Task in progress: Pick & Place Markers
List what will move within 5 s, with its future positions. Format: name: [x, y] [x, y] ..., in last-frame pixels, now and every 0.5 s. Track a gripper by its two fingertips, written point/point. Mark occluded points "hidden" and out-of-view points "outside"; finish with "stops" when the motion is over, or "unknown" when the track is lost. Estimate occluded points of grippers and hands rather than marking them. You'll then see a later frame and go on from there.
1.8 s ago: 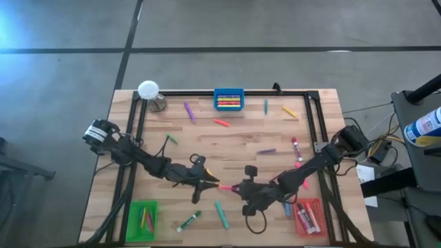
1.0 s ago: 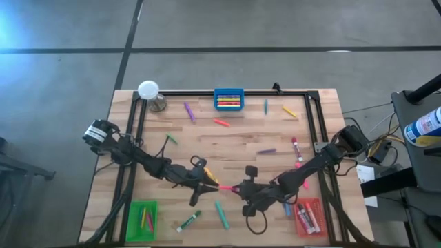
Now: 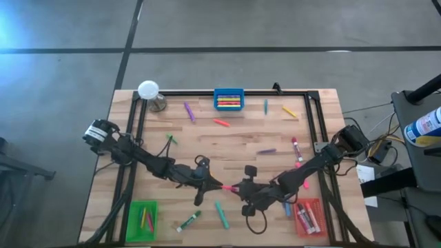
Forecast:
pink crayon: [229, 188] [224, 188] [196, 194] [157, 215] [152, 213] [146, 211] stops
robot's left gripper: [222, 186]/[222, 187] [220, 184]/[220, 186] [195, 191]/[195, 192] [155, 214]/[155, 215] [140, 212]/[140, 213] [141, 212]/[142, 215] [164, 206]/[164, 207] [207, 181]/[207, 181] [204, 155]/[204, 155] stops
robot's right gripper: [231, 190]/[232, 187] [231, 191]/[232, 185] [234, 194]/[234, 186] [234, 193]/[235, 185] [235, 193]/[236, 185] [235, 193]/[236, 185] [237, 189]/[238, 182] [237, 185]/[237, 182] [253, 178]/[253, 178] [283, 144]/[284, 144] [294, 139]/[298, 137]

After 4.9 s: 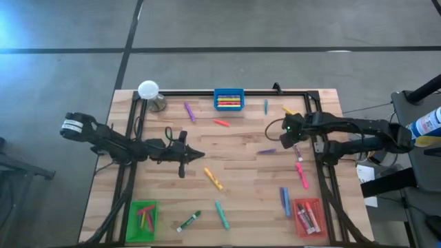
red-capped dry-erase marker: [297, 149] [297, 149] [297, 149] [295, 153] [299, 172] [306, 205] [306, 220] [309, 220] stops
robot's right gripper: [293, 138]/[297, 136] [290, 141]/[295, 140] [291, 143]/[294, 142] [288, 145]/[290, 144] [286, 161]/[288, 160] [304, 200]/[306, 198] [304, 208]/[308, 206] [301, 208]/[305, 203] [282, 187]/[285, 184] [278, 189]/[283, 185] [278, 191]/[282, 188]

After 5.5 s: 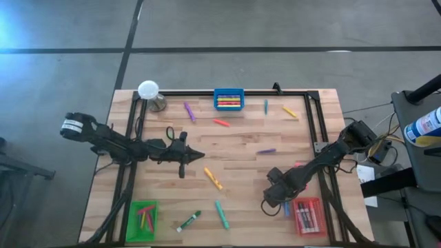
dark blue crayon: [283, 197] [277, 196] [271, 196] [252, 184] [232, 173] [224, 167] [223, 165] hidden hidden hidden hidden
robot's left gripper: [204, 155]/[204, 155] [204, 155]/[204, 155] [207, 160]/[207, 160] [222, 166]/[222, 170] [224, 169]/[224, 174] [229, 168]/[229, 172] [225, 165]/[225, 167] [193, 183]/[193, 184] [155, 211]/[156, 212] [137, 222]/[139, 225] [140, 214]/[141, 219]
robot's right gripper: [278, 192]/[282, 189] [275, 193]/[277, 192] [262, 189]/[263, 187] [233, 176]/[233, 175] [224, 169]/[224, 167] [224, 168]/[224, 167] [227, 166]/[227, 159] [237, 161]/[237, 156] [240, 161]/[240, 159] stops

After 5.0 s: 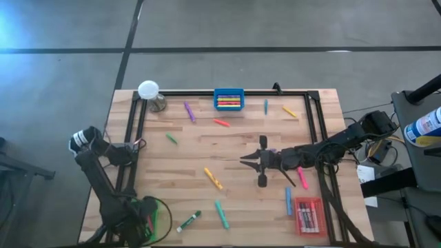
yellow-orange highlighter: [214, 178] [214, 178] [214, 178] [214, 178] [214, 178] [216, 176] [223, 153] [226, 120] [227, 113] [228, 105] [229, 102]
robot's left gripper: [140, 214]/[141, 219] [195, 200]/[195, 200] [220, 184]/[220, 184] [213, 165]/[213, 165] [206, 156]/[206, 156] stops
robot's right gripper: [240, 161]/[240, 159] [240, 160]/[240, 158] [240, 154]/[241, 151] [230, 161]/[232, 155] [217, 175]/[220, 168] [215, 181]/[217, 176] [228, 161]/[229, 159] [230, 110]/[231, 107] [232, 104]/[232, 102] [232, 103]/[233, 97] [235, 106]/[235, 106]

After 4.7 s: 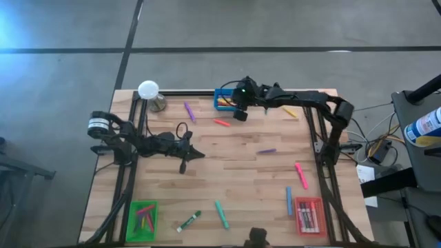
red-orange crayon: [222, 123] [222, 123] [222, 123] [222, 123] [222, 123] [224, 129] [222, 145] [220, 157] [220, 164] stops
robot's right gripper: [234, 102]/[235, 98] [237, 115]/[237, 115] [239, 132]/[239, 132] [228, 128]/[229, 126] [225, 128]/[227, 123] [225, 129]/[226, 129] [226, 146]/[227, 144] [224, 162]/[224, 161] [226, 166]/[226, 164] stops

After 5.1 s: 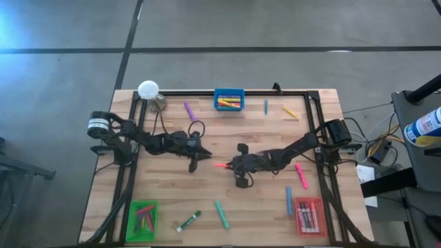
red-orange crayon: [223, 165] [221, 164] [219, 163] [218, 163] [218, 163] [218, 163] [201, 168] [172, 192] [161, 203] [156, 211] [151, 218]
robot's left gripper: [212, 154]/[212, 157] [212, 157]/[211, 165] [214, 156]/[214, 164] [215, 161]/[214, 167] [216, 162]/[216, 165] [215, 162]/[215, 164] [201, 164]/[201, 166] [170, 186]/[169, 188] [143, 213]/[143, 214] [141, 213]/[141, 216] [134, 220]/[135, 224]

